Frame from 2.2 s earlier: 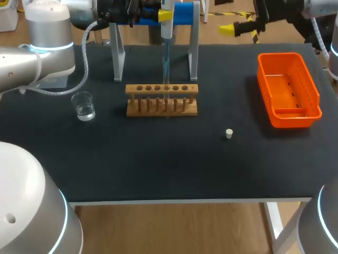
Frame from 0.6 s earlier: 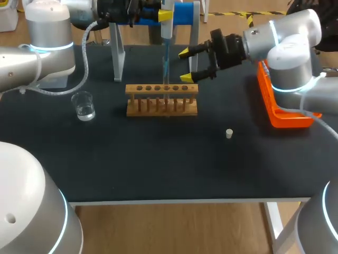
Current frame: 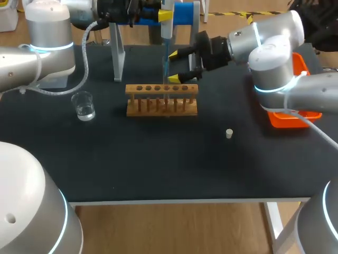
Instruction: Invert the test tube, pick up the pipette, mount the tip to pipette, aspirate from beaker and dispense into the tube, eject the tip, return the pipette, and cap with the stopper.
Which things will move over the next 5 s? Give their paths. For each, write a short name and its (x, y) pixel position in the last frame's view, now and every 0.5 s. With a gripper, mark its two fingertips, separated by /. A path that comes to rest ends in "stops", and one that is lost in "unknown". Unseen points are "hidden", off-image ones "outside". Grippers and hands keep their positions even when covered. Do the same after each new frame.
white and blue pipette: (167, 30) (167, 30) (167, 30) (167, 30) (167, 30) (167, 30) (167, 28) (168, 25) (168, 23) (168, 20) (168, 18)
robot's left gripper: (174, 7)/(173, 12) (174, 7)/(173, 12) (174, 7)/(173, 12) (174, 7)/(173, 12) (174, 7)/(173, 12) (174, 7)/(173, 12) (174, 7)/(173, 12) (174, 4)/(173, 9) (176, 1)/(175, 6) outside/(176, 3) outside/(175, 1)
robot's right gripper: (168, 79)/(167, 61) (160, 82)/(161, 64) (156, 82)/(158, 64) (153, 83)/(154, 64) stops

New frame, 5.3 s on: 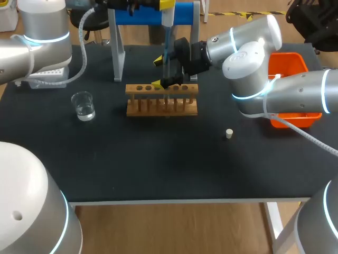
white and blue pipette: (168, 17) (169, 14) (169, 11) (170, 8) (151, 12) (144, 42) (153, 62) (163, 67) (164, 67) (166, 69) (167, 70)
robot's left gripper: outside outside outside outside outside (150, 22)/(150, 28) (159, 42)/(160, 48) (170, 47)/(171, 54) (171, 46)/(173, 52) (172, 49)/(174, 55) (172, 50)/(174, 56)

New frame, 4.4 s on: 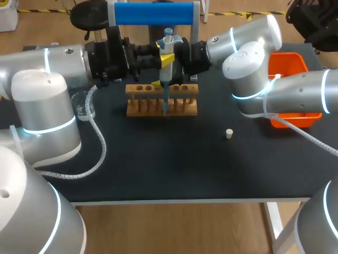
robot's right gripper: (151, 84)/(153, 66) (151, 84)/(153, 66) (161, 84)/(163, 65) (176, 81)/(177, 62) (194, 74)/(195, 54) (206, 75)/(206, 55) (200, 80)/(198, 58) (186, 79)/(182, 57) (174, 81)/(170, 59) (166, 76)/(163, 57) (160, 73)/(158, 57)

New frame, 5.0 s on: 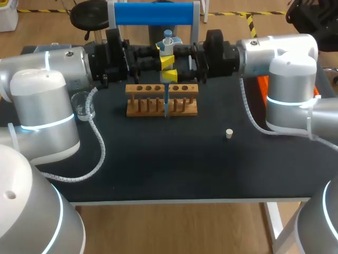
white and blue pipette: (167, 70) (167, 70) (167, 70) (166, 69) (181, 67) (195, 64) (207, 62) (209, 61) (224, 57) (261, 48) (297, 39)
robot's left gripper: (172, 50)/(174, 56) (172, 50)/(174, 56) (172, 50)/(174, 56) (172, 49)/(174, 55) (171, 46)/(175, 59) (169, 42)/(177, 64) stops
robot's right gripper: (160, 73)/(158, 57) (159, 72)/(156, 60) (158, 72)/(155, 61) (158, 70)/(156, 64) (161, 69)/(159, 63) (179, 65)/(177, 59) (200, 62)/(198, 57) (200, 62)/(197, 57) (216, 57)/(213, 51) (260, 43)/(256, 37) (293, 40)/(289, 34)

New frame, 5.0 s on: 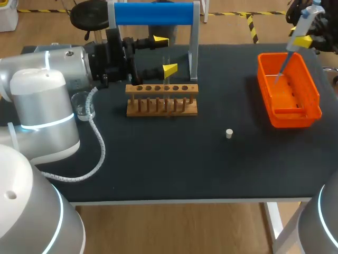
white and blue pipette: (297, 39) (314, 36) (322, 37) (324, 39) (323, 39) (320, 38) (319, 38) stops
robot's left gripper: (169, 42)/(177, 64) (169, 42)/(177, 64) (169, 42)/(177, 64) (169, 42)/(177, 64) (169, 42)/(177, 64) (169, 42)/(177, 64) (169, 42)/(177, 64) (169, 42)/(177, 64) (174, 35)/(183, 57) (204, 21)/(214, 43) (228, 10)/(239, 30)
robot's right gripper: (293, 40)/(289, 34) (310, 38)/(306, 32) (318, 37)/(315, 32) (319, 40)/(315, 35) (319, 40)/(315, 35) (315, 39)/(311, 34) (313, 39)/(310, 34) stops

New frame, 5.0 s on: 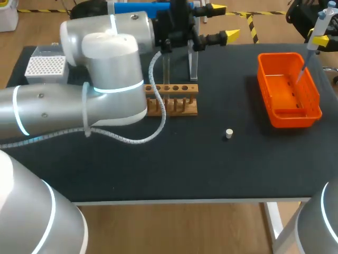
robot's left gripper: (228, 10)/(239, 30) (249, 3)/(261, 22) (264, 3)/(273, 16) (269, 8)/(269, 9) (280, 4)/(280, 4) outside outside (313, 1)/(313, 1) (321, 5)/(321, 5) (324, 5)/(324, 5) (326, 6)/(326, 6)

